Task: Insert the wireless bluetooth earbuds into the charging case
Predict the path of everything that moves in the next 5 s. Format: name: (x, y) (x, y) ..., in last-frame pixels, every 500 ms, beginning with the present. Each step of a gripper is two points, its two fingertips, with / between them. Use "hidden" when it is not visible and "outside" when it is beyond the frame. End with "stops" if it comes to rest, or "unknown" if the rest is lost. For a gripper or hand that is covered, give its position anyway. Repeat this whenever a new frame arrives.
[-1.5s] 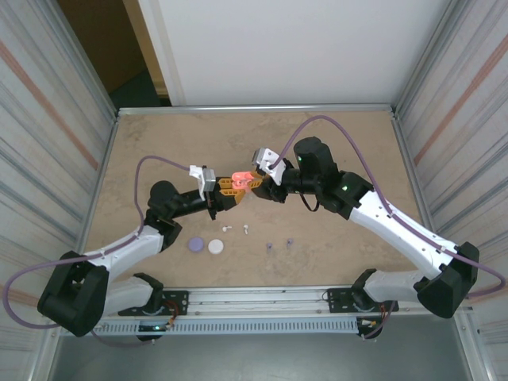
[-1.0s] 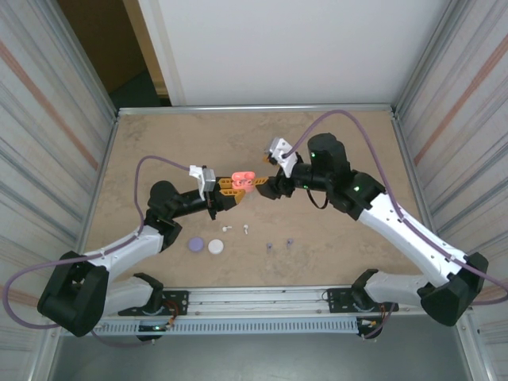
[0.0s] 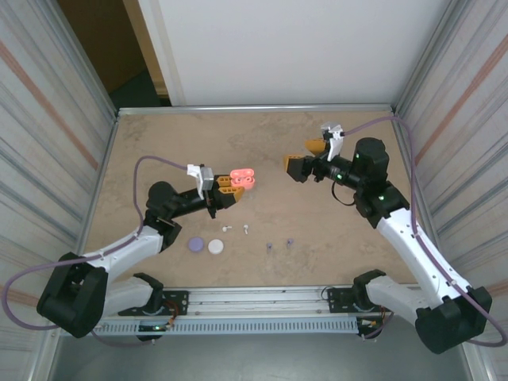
pink charging case: (242, 179) (242, 165) (241, 151) (243, 146) (245, 148) (245, 148) (246, 149) (247, 151) (248, 152) (248, 151) (248, 148)
robot's left gripper: (242, 184)/(243, 189) (240, 151)/(242, 156) (240, 146)/(242, 152) (243, 151)/(244, 157) (245, 154)/(246, 160) (246, 154)/(247, 160) (247, 155)/(248, 161) (247, 156)/(248, 161) (248, 156)/(249, 162) (247, 154)/(248, 160) (247, 150)/(248, 155)
robot's right gripper: (286, 157)/(305, 144) (308, 136)/(323, 131) (298, 136)/(309, 130) (271, 146)/(279, 136) (256, 147)/(265, 137) (249, 149)/(255, 137) (247, 152)/(252, 141) (246, 153)/(251, 141) (247, 155)/(251, 141) (273, 155)/(282, 140) (274, 162)/(281, 146)

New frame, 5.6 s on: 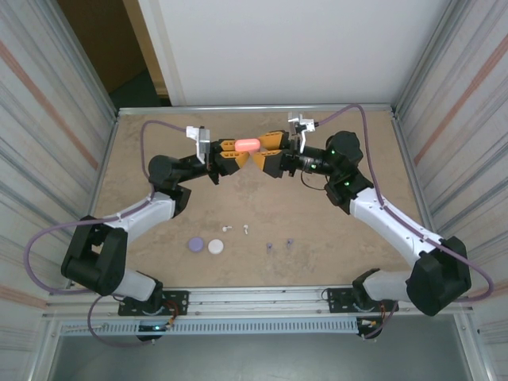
pink charging case: (248, 145) (248, 145) (250, 145) (255, 148) (260, 150) (248, 157) (243, 167) (244, 172) stops
robot's left gripper: (247, 149)/(248, 155) (249, 148)/(249, 154) (249, 148)/(249, 154) (243, 142)/(247, 160) (224, 140)/(235, 159) (209, 139)/(226, 155) stops
robot's right gripper: (254, 155)/(257, 141) (251, 151)/(254, 143) (252, 147)/(254, 143) (261, 146)/(263, 143) (266, 150)/(269, 149) (249, 155)/(252, 156) (244, 165)/(246, 167) (244, 170)/(247, 172) (244, 168)/(250, 172) (255, 167)/(263, 172) (262, 166)/(273, 170)

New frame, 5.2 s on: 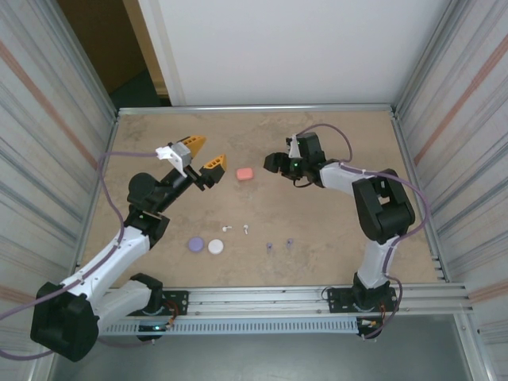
robot's left gripper: (206, 140)/(224, 156) (205, 140)/(223, 155) (179, 139)/(200, 142) (168, 146)/(185, 142) (168, 149)/(185, 144) (168, 150)/(184, 145) (168, 150)/(184, 145) (168, 150)/(184, 145) (169, 151)/(185, 145) (170, 151)/(186, 145) (176, 145)/(191, 142)
robot's right gripper: (265, 164)/(276, 168) (271, 165)/(284, 169) (264, 177)/(278, 174) (235, 214)/(247, 202) (213, 238)/(232, 226) (214, 248)/(233, 237) (210, 250)/(229, 239) (210, 251)/(226, 240) (210, 252)/(224, 242) (215, 249)/(226, 241) (233, 212)/(243, 201)

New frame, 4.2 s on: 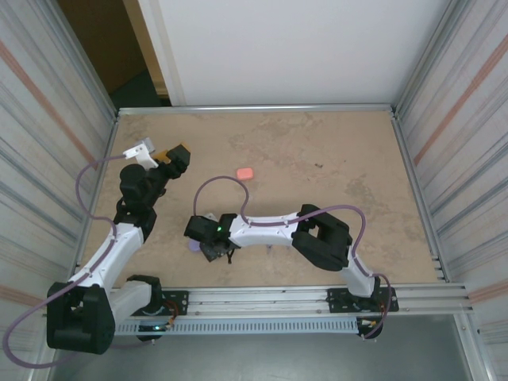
robot's left gripper: (169, 151)/(185, 145) (173, 151)/(188, 146) (181, 141)/(194, 140) (211, 135)/(220, 143) (241, 145)/(247, 160) (265, 155)/(268, 170) (276, 159)/(279, 171) (281, 165)/(282, 170) (282, 166)/(283, 170) (282, 164)/(283, 167) (267, 162)/(268, 166)
robot's right gripper: (212, 250)/(224, 242) (220, 242)/(230, 232) (246, 200)/(256, 187) (265, 181)/(273, 166) (275, 174)/(282, 158) (278, 172)/(286, 156) (279, 172)/(286, 156) (279, 171)/(286, 155) (280, 172)/(287, 156) (282, 172)/(293, 151) (284, 181)/(301, 153)

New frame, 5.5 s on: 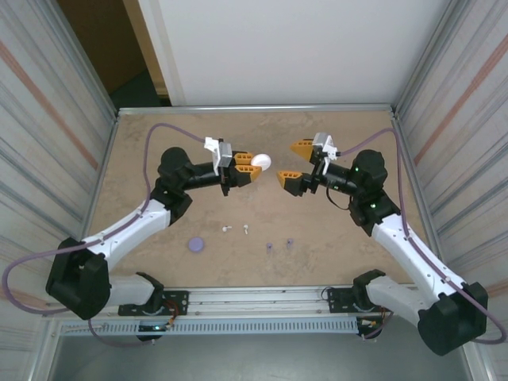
round white charging case: (260, 163) (259, 161) (258, 159) (257, 158) (253, 156) (239, 152) (224, 148) (216, 147) stops
robot's left gripper: (259, 164)/(260, 169) (257, 163)/(258, 169) (257, 162)/(258, 168) (256, 162)/(258, 167) (255, 162)/(256, 168) (240, 157)/(243, 162) (218, 149)/(220, 153) (216, 152)/(218, 156) stops
robot's right gripper: (278, 171)/(290, 148) (263, 164)/(273, 141) (262, 160)/(271, 139) (261, 154)/(271, 134) (264, 149)/(274, 129) (273, 149)/(287, 134) (260, 167)/(273, 159) (248, 187)/(262, 181) (241, 193)/(254, 187) (231, 203)/(242, 199) (225, 216)/(234, 212)

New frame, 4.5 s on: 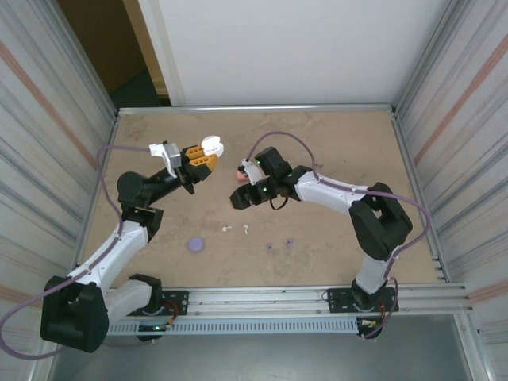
robot's right gripper: (231, 203)/(242, 198) (225, 216)/(234, 212) (221, 223)/(229, 218) (221, 228)/(229, 222) (222, 230)/(228, 225) (224, 230)/(228, 227) (225, 229)/(227, 228) (228, 227)/(231, 224) (223, 223)/(229, 217) (223, 226)/(229, 220) (223, 228)/(229, 222)

